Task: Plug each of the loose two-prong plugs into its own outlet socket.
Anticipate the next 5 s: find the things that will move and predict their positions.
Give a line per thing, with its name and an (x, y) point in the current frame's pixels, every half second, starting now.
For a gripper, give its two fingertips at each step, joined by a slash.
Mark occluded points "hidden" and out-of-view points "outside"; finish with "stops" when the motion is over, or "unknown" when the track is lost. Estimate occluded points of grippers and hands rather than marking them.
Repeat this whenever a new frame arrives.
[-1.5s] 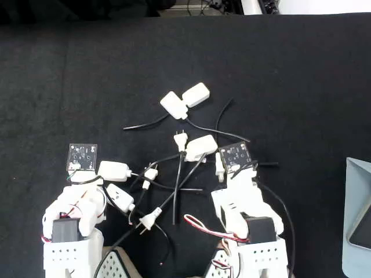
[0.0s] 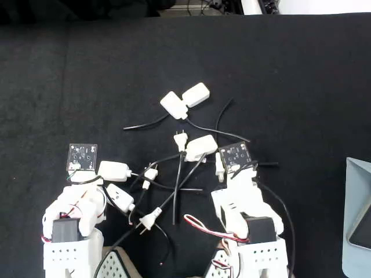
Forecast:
white two-prong plug: (220, 167) (220, 167) (220, 167) (220, 167) (220, 167) (220, 167) (220, 159) (220, 149) (220, 140) (205, 130) (171, 156)
white outlet socket: (174, 105) (174, 105) (174, 105) (174, 105) (174, 105) (174, 105) (172, 105) (169, 104) stops
left gripper: (88, 184)/(83, 184) (83, 184)/(79, 184) (78, 184)/(74, 185) (75, 184)/(71, 185) (74, 183)/(70, 184) (74, 183)/(70, 184) (75, 172)/(69, 173) (76, 159)/(68, 159) (77, 145)/(67, 146) (88, 131)/(65, 133) (121, 128)/(100, 126)
right gripper: (226, 181)/(231, 180) (230, 178)/(236, 177) (234, 176)/(241, 175) (234, 166)/(252, 167) (214, 157)/(236, 152) (209, 162)/(228, 157) (211, 156)/(227, 152) (213, 147)/(227, 144) (215, 138)/(226, 136) (198, 133)/(212, 130) (164, 166)/(178, 154)

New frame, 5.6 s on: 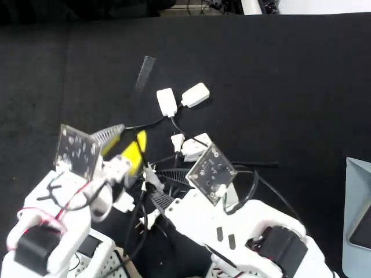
white two-prong plug: (152, 178) (154, 179) (155, 177) (156, 174) (154, 172) (163, 164) (171, 157) stops
white two-prong plug: (148, 177) hidden (148, 177) hidden (148, 177) (148, 177) (148, 176) (148, 174) (147, 163) stops
left gripper: (144, 130)/(124, 125) (153, 154)/(135, 144) (152, 154)/(133, 145) (154, 157)/(130, 145) (142, 153)/(121, 141) (125, 168)/(118, 149) (113, 181)/(116, 157) (114, 180)/(115, 161) (123, 168)/(114, 158) (135, 161)/(114, 156) (125, 161)/(108, 155)
right gripper: (148, 191)/(157, 173) (150, 189)/(158, 172) (151, 186)/(160, 169) (151, 181)/(159, 166) (148, 176)/(155, 165) (157, 168)/(167, 159) (164, 161)/(176, 154) stops

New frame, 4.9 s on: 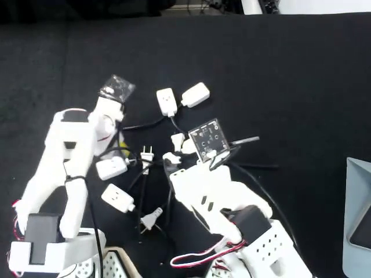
white outlet socket: (112, 167) (112, 167) (111, 164) hidden hidden (123, 151) (123, 151) (123, 151) (123, 151) hidden hidden
left gripper: (126, 158)/(108, 154) (120, 177)/(108, 159) (117, 172)/(107, 157) (114, 153)/(102, 141) (117, 141)/(102, 132) (127, 153)/(112, 142) (129, 151)/(104, 143) (91, 136)/(58, 138) (76, 145)/(44, 158) (72, 144)/(42, 161) (72, 144)/(42, 161)
right gripper: (165, 162)/(176, 154) (165, 162)/(176, 154) (165, 162)/(176, 154) (165, 162)/(176, 154) (165, 162)/(176, 154) (167, 160)/(179, 152) (168, 158)/(180, 150) (156, 158)/(167, 149) (129, 158)/(138, 149) (118, 160)/(128, 151) (119, 156)/(129, 148)

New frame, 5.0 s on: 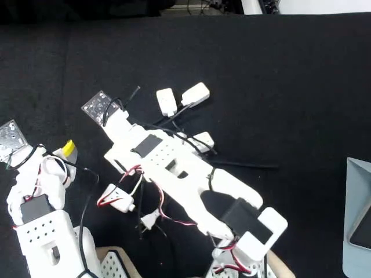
white outlet socket: hidden hidden hidden hidden (128, 152) (128, 152) (128, 152) (121, 138) (101, 103) (98, 97) (99, 100)
white outlet socket: (167, 103) (167, 103) (167, 103) (167, 103) (167, 103) (167, 103) (167, 103) (161, 92) (158, 87) stops
left gripper: (72, 144)/(42, 161) (72, 144)/(42, 161) (74, 144)/(44, 161) (81, 144)/(50, 159) (96, 148)/(61, 156) (133, 168)/(99, 159) (136, 161)/(111, 151) (128, 146)/(111, 139) (109, 118)/(92, 115) (107, 107)/(89, 104) (108, 103)/(85, 101)
right gripper: (119, 156)/(129, 148) (119, 158)/(129, 149) (119, 158)/(129, 149) (119, 153)/(131, 144) (132, 144)/(146, 134) (182, 129)/(201, 122) (194, 129)/(213, 123) stops

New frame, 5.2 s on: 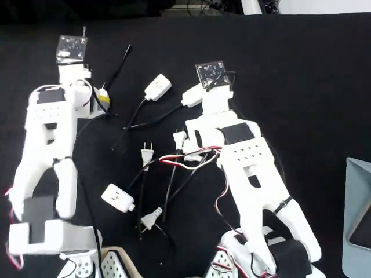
white two-prong plug: (150, 220) (150, 220) (150, 220) (150, 220) (155, 218) (162, 217) (196, 171) (202, 171) (202, 171) (200, 174) (198, 177)
left gripper: (108, 103)/(83, 101) (107, 123)/(74, 119) (106, 140)/(73, 138) (106, 158)/(72, 156) (106, 165)/(72, 164) stops
right gripper: (194, 130)/(213, 125) (184, 141)/(203, 135) (189, 151)/(203, 146) (194, 161)/(203, 157) (201, 161)/(207, 159) (210, 156)/(214, 155) (238, 110)/(242, 109) (240, 116)/(250, 115) (208, 155)/(224, 152) (205, 157)/(216, 154) (203, 158)/(209, 157)

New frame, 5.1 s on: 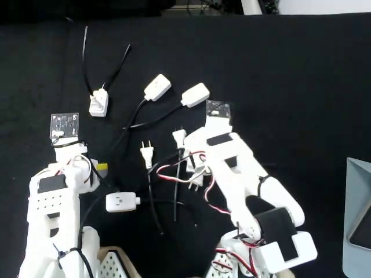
white two-prong plug: (198, 177) (214, 165) (228, 162) (233, 162) (232, 163) (232, 163) (234, 164) (236, 161) (229, 152) (204, 144) (181, 145)
left gripper: (107, 167)/(72, 167) (107, 167)/(72, 167) (107, 167)/(72, 167) (107, 167)/(72, 167) (107, 167)/(72, 167) (107, 167)/(72, 167) (107, 167)/(72, 167) (107, 167)/(72, 167) (108, 165)/(73, 165) (116, 152)/(78, 152) (128, 136)/(86, 137)
right gripper: (203, 159)/(208, 158) (214, 146)/(219, 145) (224, 145)/(230, 145) (227, 153)/(242, 152) (224, 154)/(239, 152) (220, 156)/(235, 154) (224, 160)/(239, 158) (229, 159)/(241, 157) (225, 153)/(235, 150) (198, 145)/(210, 141) (174, 147)/(188, 141)

